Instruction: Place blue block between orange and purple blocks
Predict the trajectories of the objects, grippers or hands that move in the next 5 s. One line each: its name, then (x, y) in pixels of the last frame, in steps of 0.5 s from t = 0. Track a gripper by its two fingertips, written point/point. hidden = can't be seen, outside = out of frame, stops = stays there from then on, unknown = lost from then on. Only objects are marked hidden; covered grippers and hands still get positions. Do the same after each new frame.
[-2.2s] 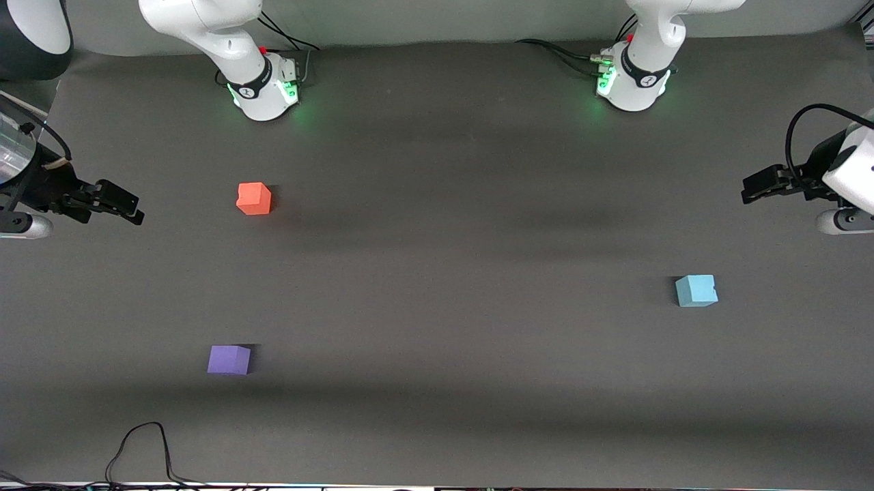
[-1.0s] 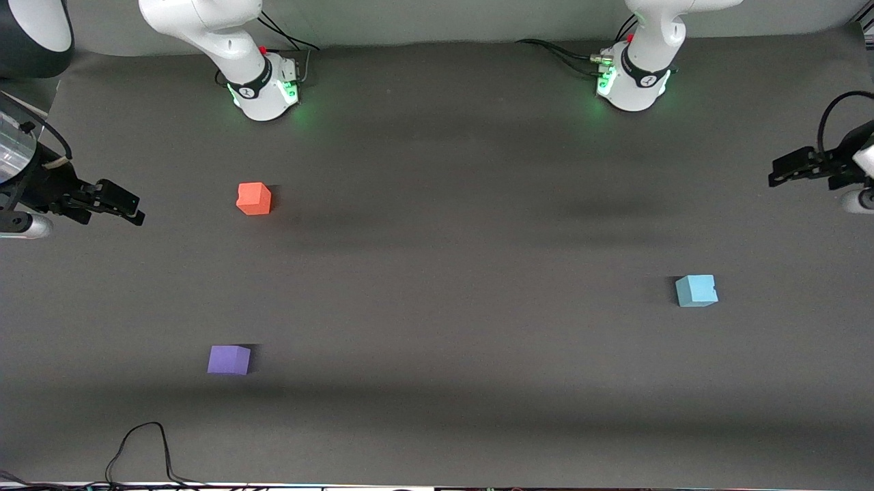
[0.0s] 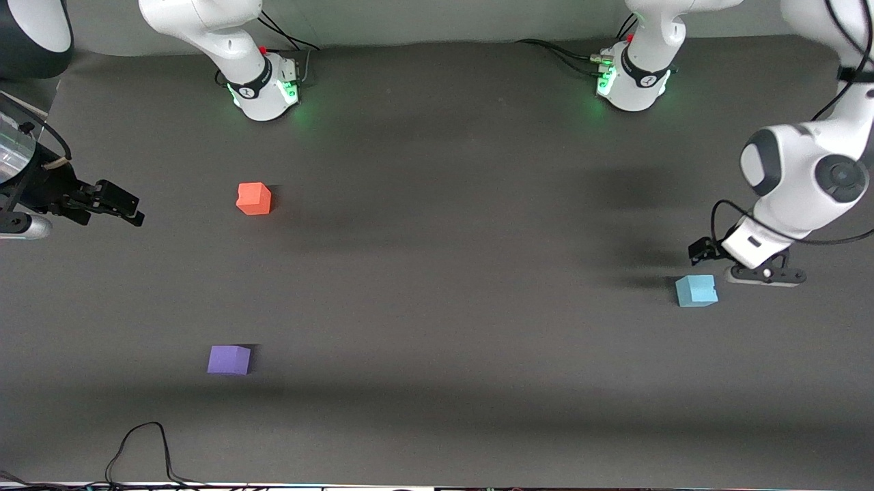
light blue block: (696, 291) (696, 291) (696, 291) (696, 291) (702, 291) (683, 276) hidden hidden (422, 245) stops
robot's left gripper: (695, 263)/(736, 265) (683, 280)/(722, 282) (681, 287)/(719, 288) (685, 294)/(718, 294) (691, 294)/(714, 294) (677, 281)/(703, 280) (514, 258)/(538, 253) (418, 250)/(438, 247) (405, 251)/(432, 247) (419, 268)/(459, 259) (573, 255)/(621, 244)
robot's right gripper: (90, 220)/(140, 222) (90, 220)/(140, 222) (90, 221)/(140, 222) (91, 221)/(140, 222) (91, 221)/(140, 222) (91, 221)/(140, 223) (90, 222)/(138, 224) (87, 227)/(136, 229) (95, 239)/(143, 242) (154, 255)/(200, 255) (295, 268)/(337, 258)

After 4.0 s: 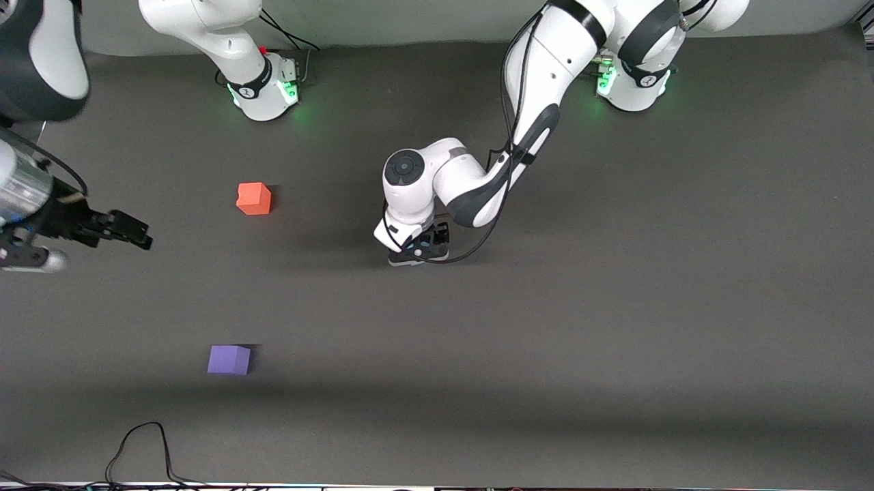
light blue block: (422, 245) (422, 245) (422, 245) (422, 245) (422, 245) (421, 245) (418, 244) (416, 243) (382, 248) (268, 261) (236, 273)
robot's left gripper: (404, 251)/(433, 247) (427, 269)/(467, 260) (589, 248)/(638, 239) (735, 199)/(789, 197) (743, 185)/(799, 184) (750, 182)/(808, 181) (748, 183)/(806, 184) (747, 183)/(805, 185) (739, 185)/(798, 187) stops
robot's right gripper: (99, 242)/(148, 245) (164, 257)/(209, 255) (307, 269)/(349, 259) (394, 268)/(431, 255) (396, 264)/(430, 252) (398, 259)/(432, 247) (395, 251)/(429, 239) (395, 247)/(424, 238) (384, 249)/(404, 244) (253, 262)/(274, 259) (225, 276)/(245, 273)

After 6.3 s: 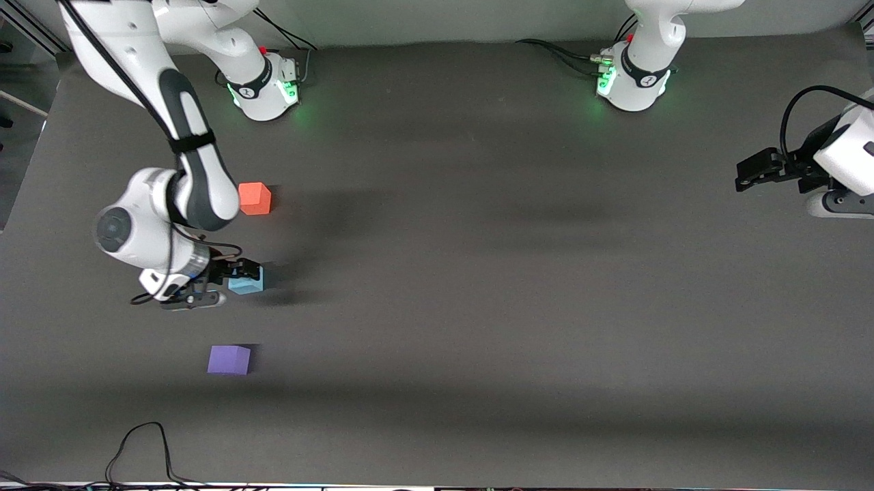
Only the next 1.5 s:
robot's right gripper: (222, 280)/(257, 276) (154, 254)/(190, 246) (118, 224)/(164, 217) (109, 197)/(157, 193)

